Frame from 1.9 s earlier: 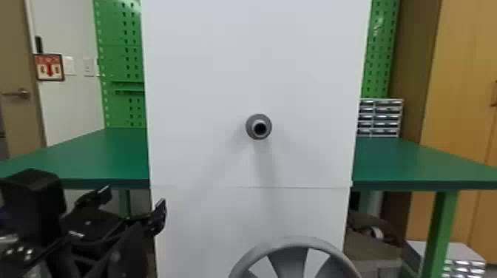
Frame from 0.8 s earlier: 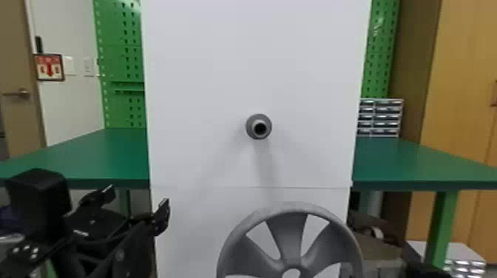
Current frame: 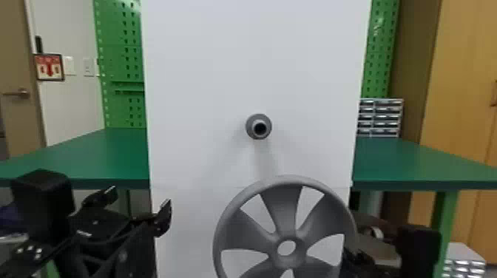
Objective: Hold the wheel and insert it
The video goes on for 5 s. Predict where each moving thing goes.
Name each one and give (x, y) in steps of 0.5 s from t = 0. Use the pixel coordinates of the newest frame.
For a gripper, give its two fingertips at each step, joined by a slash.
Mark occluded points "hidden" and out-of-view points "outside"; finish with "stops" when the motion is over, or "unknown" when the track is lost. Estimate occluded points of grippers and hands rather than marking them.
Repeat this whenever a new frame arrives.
gray five-spoke wheel: (285, 241) (284, 231) (281, 220) (275, 210) (270, 197) (267, 182) (265, 170) (263, 160) (261, 146) (259, 133) (259, 124)
robot's right gripper: (347, 247)/(351, 247) (348, 233)/(352, 234) (343, 222)/(347, 222) (338, 209)/(342, 209) (334, 196)/(337, 197) (333, 179)/(337, 179) (331, 167)/(335, 167) (328, 160)/(331, 159) (326, 144)/(330, 144) (327, 132)/(331, 132) (327, 123)/(331, 123)

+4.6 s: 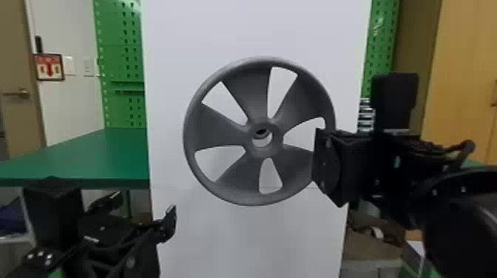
robot's right gripper: (327, 130)/(331, 130) (328, 122)/(332, 122) (326, 120)/(330, 120) (324, 121)/(328, 121) (323, 126)/(326, 126) (322, 120)/(326, 120) (321, 121)/(324, 121) (322, 119)/(325, 119) (321, 122)/(325, 122) (318, 127)/(321, 127) (316, 125)/(319, 125)

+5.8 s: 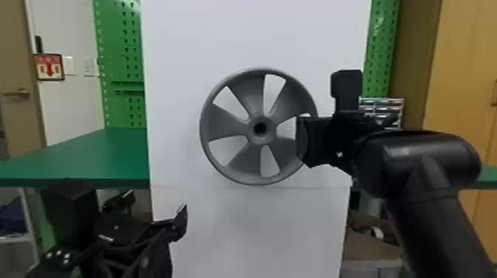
robot's left gripper: (143, 195)/(191, 209) (144, 194)/(192, 207) (145, 194)/(192, 207) (144, 196)/(192, 209) (142, 198)/(190, 211) (135, 200)/(183, 212) (133, 203)/(180, 214) (126, 204)/(174, 215) (122, 203)/(171, 214) (123, 206)/(172, 217) (125, 212)/(173, 223)
robot's right gripper: (313, 123)/(317, 123) (315, 124)/(318, 124) (320, 126)/(323, 126) (312, 125)/(329, 125) (302, 100)/(341, 101) (294, 123)/(336, 126) (293, 154)/(336, 154) (304, 180)/(347, 180) (319, 209)/(363, 211) (324, 228)/(367, 230) (328, 253)/(371, 254)

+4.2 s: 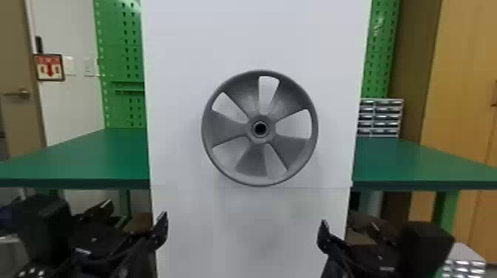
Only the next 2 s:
robot's left gripper: (123, 204)/(171, 215) (122, 208)/(171, 218) (124, 213)/(173, 224) stops
robot's right gripper: (324, 219)/(368, 221) (325, 236)/(368, 238) (332, 262)/(374, 263) (333, 275)/(375, 276) (330, 274)/(371, 274)

